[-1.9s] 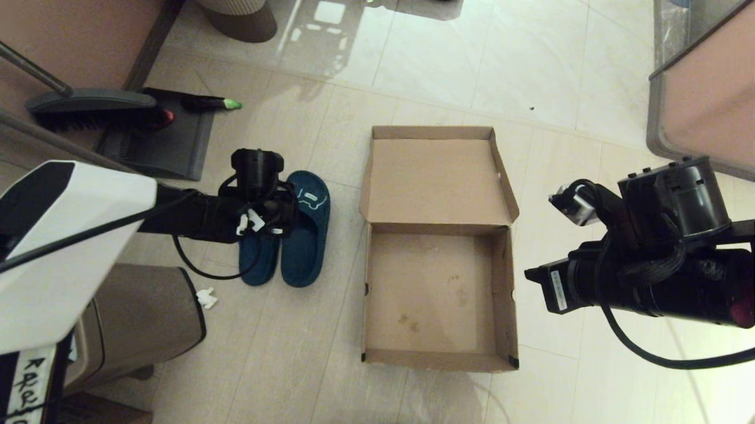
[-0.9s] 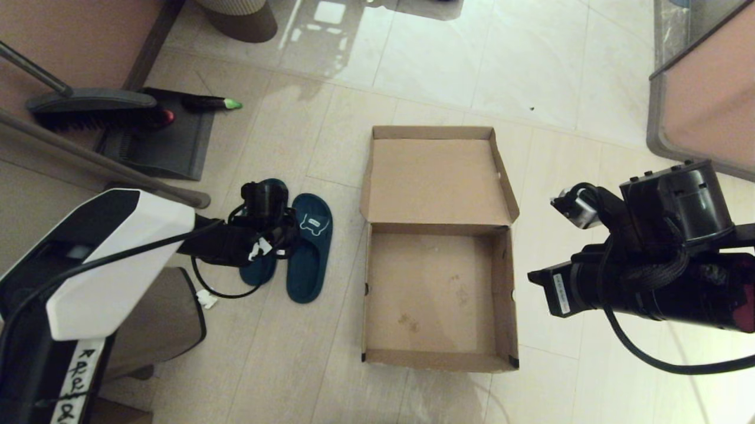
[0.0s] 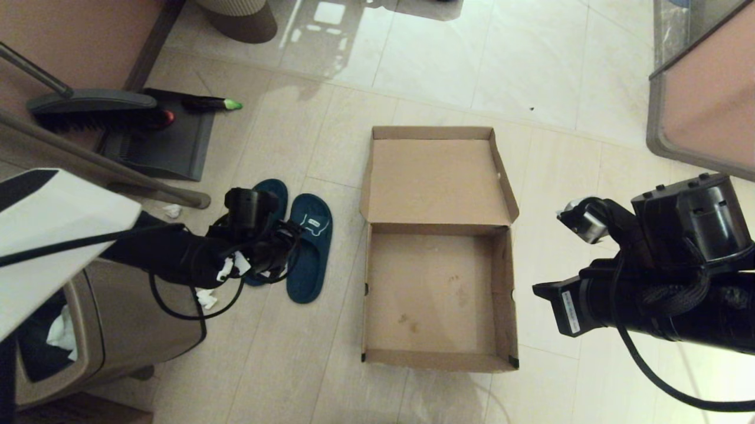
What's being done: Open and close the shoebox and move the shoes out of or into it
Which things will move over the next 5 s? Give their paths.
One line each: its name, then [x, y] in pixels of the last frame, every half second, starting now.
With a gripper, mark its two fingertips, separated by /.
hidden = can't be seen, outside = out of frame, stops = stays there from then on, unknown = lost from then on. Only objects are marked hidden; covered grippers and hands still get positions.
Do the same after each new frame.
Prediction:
blue slipper with bear outline: [263, 232] [262, 231] [252, 219] stops
blue slipper with bear outline: [309, 247] [309, 247] [303, 234] [303, 234] [303, 234] [303, 234] [303, 234] [303, 234] [303, 234] [302, 234] [294, 233]
robot's left gripper: [280, 270]/[301, 234] [279, 261]/[302, 220] [280, 261]/[304, 220] [256, 272]/[292, 239] [225, 301]/[273, 288] [238, 269]/[280, 270] [244, 263]/[284, 268] [251, 246]/[289, 252] [255, 230]/[293, 236] [256, 220]/[293, 226] [269, 219]/[280, 221]
robot's right gripper: [533, 286]/[535, 286] [533, 290]/[535, 289] [532, 295]/[534, 294] [530, 297]/[532, 297] [529, 302]/[531, 301] [528, 305]/[530, 304] [524, 307]/[526, 306] [521, 308]/[523, 307] [518, 309]/[520, 308] [511, 311]/[513, 310] [511, 312]/[513, 311]

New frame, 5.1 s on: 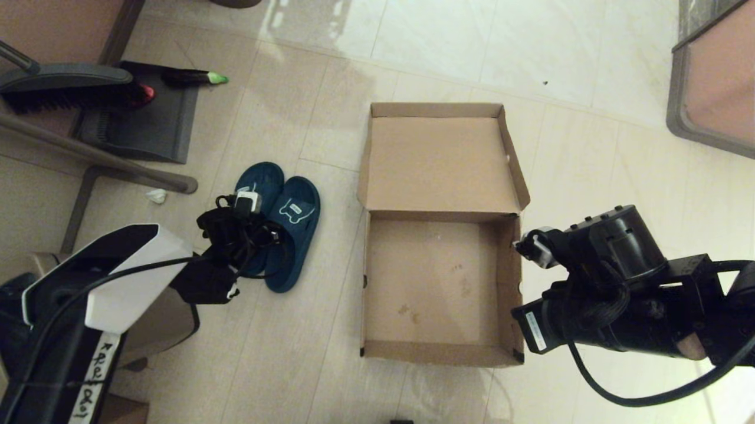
blue slipper with bear outline: [255, 219] [245, 219] [324, 216] [410, 213] [425, 240] [434, 264] [435, 257] [435, 250] stops
blue slipper with bear outline: [291, 233] [284, 237] [362, 249] [447, 263] [464, 287] [475, 305] [469, 299] [461, 294] [461, 297] [456, 294] [454, 292]
robot's left gripper: [272, 221]/[276, 222] [265, 223]/[269, 224] [345, 200]/[349, 203] [432, 227]/[437, 231] [460, 278]/[465, 282] [458, 275]/[462, 279] [451, 271]/[459, 277] [440, 263]/[468, 282] [427, 275]/[463, 300] [403, 308]/[440, 338] [416, 254]/[458, 279]
robot's right gripper: [511, 311]/[513, 310] [519, 311]/[521, 310] [562, 311]/[564, 310] [629, 315]/[632, 315] [645, 320]/[647, 320] [653, 337]/[656, 337] [658, 343]/[660, 343] [659, 345]/[662, 345] [658, 346]/[661, 346] stops

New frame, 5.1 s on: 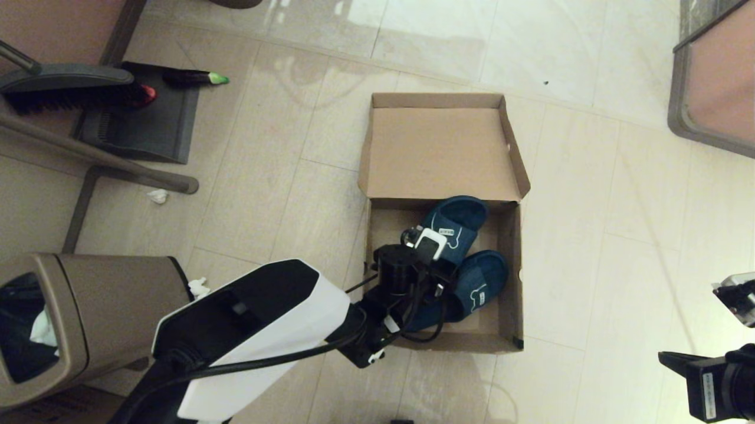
brown cardboard shoebox: [442, 223] [438, 226] [432, 234] [433, 218] [433, 214] stops
blue slipper with bear outline: [436, 249] [431, 250] [425, 257] [424, 239] [425, 234] [434, 231] stops
blue slipper with bear outline: [454, 292] [447, 295] [438, 303] [433, 287] [433, 284] [431, 279] stops
robot's left gripper: [418, 247]/[460, 272] [413, 232]/[451, 257] [380, 266]/[411, 294] [383, 228]/[418, 254] [388, 216]/[425, 241] [399, 211]/[438, 237] [394, 224]/[430, 251] [388, 220]/[425, 247] [391, 213]/[428, 239] [393, 207]/[431, 232] [404, 212]/[426, 227]
robot's right gripper: [658, 351]/[660, 351] [657, 354]/[659, 354] [655, 359]/[658, 359] [654, 360]/[656, 360] [654, 363]/[656, 362] [654, 365]/[656, 364] [654, 367]/[656, 366] [653, 370]/[655, 370] stops

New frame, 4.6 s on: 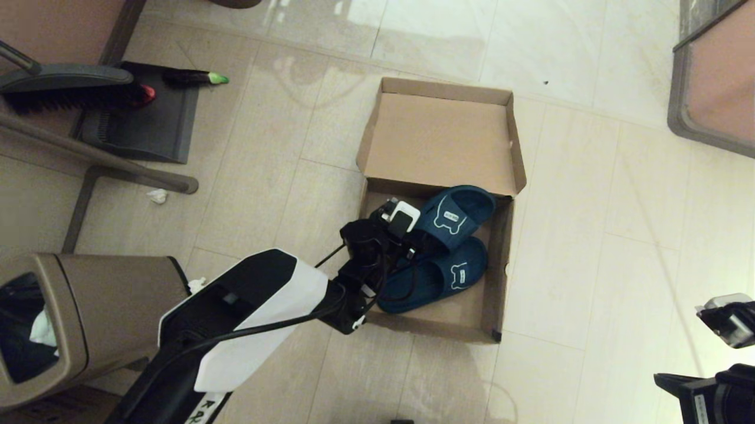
blue slipper with bear outline: [438, 230] [438, 229] [436, 234] [429, 246] [412, 246] [419, 235] [425, 243] [423, 241] [414, 236] [406, 236] [406, 236]
robot's left gripper: [393, 207]/[432, 232] [406, 213]/[425, 226] [415, 216]/[417, 217] [407, 242]/[409, 244] [390, 237]/[392, 239] [398, 224]/[399, 225] [406, 231]/[407, 233] [408, 230]/[408, 232] [391, 223]/[392, 224] [391, 217]/[403, 232] [366, 206]/[391, 232]
robot's right gripper: [653, 373]/[655, 372] [653, 373]/[655, 373] [652, 374]/[654, 373] [651, 377]/[654, 376] [652, 378]/[654, 378] [652, 382]/[654, 381] [653, 384]/[655, 383] [653, 383]/[655, 383] [653, 383]/[655, 382] [655, 386]/[657, 385] [626, 347]/[628, 347]

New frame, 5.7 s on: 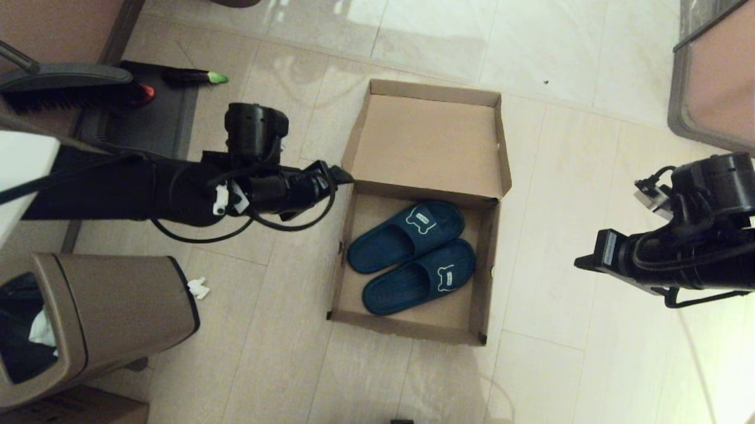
brown cardboard shoebox: [421, 212] [421, 212] [421, 212] [421, 212] [421, 212] [424, 217] [428, 224] [424, 238] [421, 249] stops
blue slipper with bear outline: [406, 236] [406, 236] [406, 236] [406, 236] [406, 236] [410, 242] [414, 250] [407, 261] [401, 270] stops
blue slipper with bear outline: [419, 277] [419, 277] [419, 277] [419, 277] [419, 277] [426, 282] [432, 290] [419, 304] [409, 314] stops
robot's left gripper: [311, 206]/[351, 184] [317, 195]/[332, 149] [294, 168]/[294, 164] [297, 169]/[297, 167] [318, 182]/[318, 180] [336, 205]/[336, 203] [359, 235]/[359, 234] [344, 239]/[344, 238] [335, 253]/[335, 251] [339, 261]/[339, 260] [350, 270]/[351, 269]
robot's right gripper: [575, 261]/[577, 262] [565, 243]/[567, 244] [554, 215]/[555, 217] [542, 195]/[542, 196] [515, 192]/[515, 193] [499, 203]/[500, 204] [494, 208]/[495, 209] [499, 248]/[500, 249] [515, 239]/[515, 241] [515, 226]/[516, 227] [515, 225]/[515, 226]

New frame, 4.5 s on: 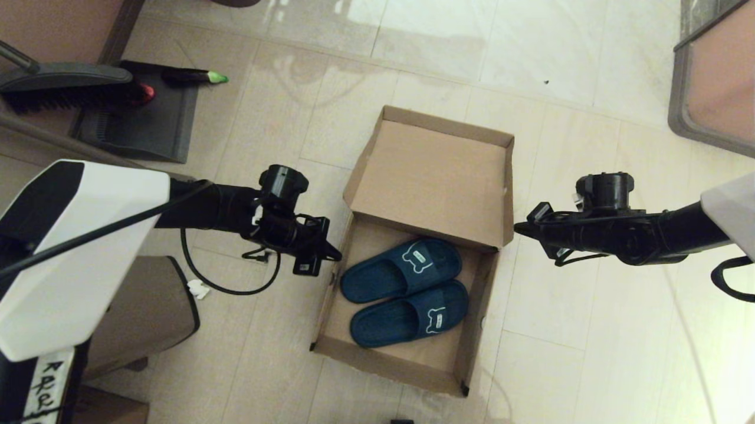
brown cardboard shoebox: [421, 249] [421, 249] [421, 249] [421, 249] [425, 252] [435, 256] stops
blue slipper with bear outline: [401, 270] [401, 270] [401, 270] [401, 270] [406, 273] [416, 276] stops
blue slipper with bear outline: [409, 314] [409, 314] [409, 314] [409, 314] [415, 317] [428, 320] stops
robot's left gripper: [339, 261]/[339, 260] [350, 270]/[351, 268] [327, 250]/[327, 248] [332, 253]/[332, 252] [338, 281]/[338, 279] [348, 289]/[348, 287] [331, 256]/[331, 254] [342, 225]/[343, 224] [356, 213]/[357, 212] [363, 214]/[364, 213] [365, 213]/[365, 212]
robot's right gripper: [515, 225]/[516, 226] [515, 225]/[515, 226] [514, 227]/[514, 228] [515, 222]/[516, 223] [517, 218]/[518, 219] [518, 207]/[518, 208] [519, 203]/[520, 204] [513, 197]/[513, 198] [516, 199]/[516, 200] [523, 192]/[523, 193] [508, 197]/[508, 198]

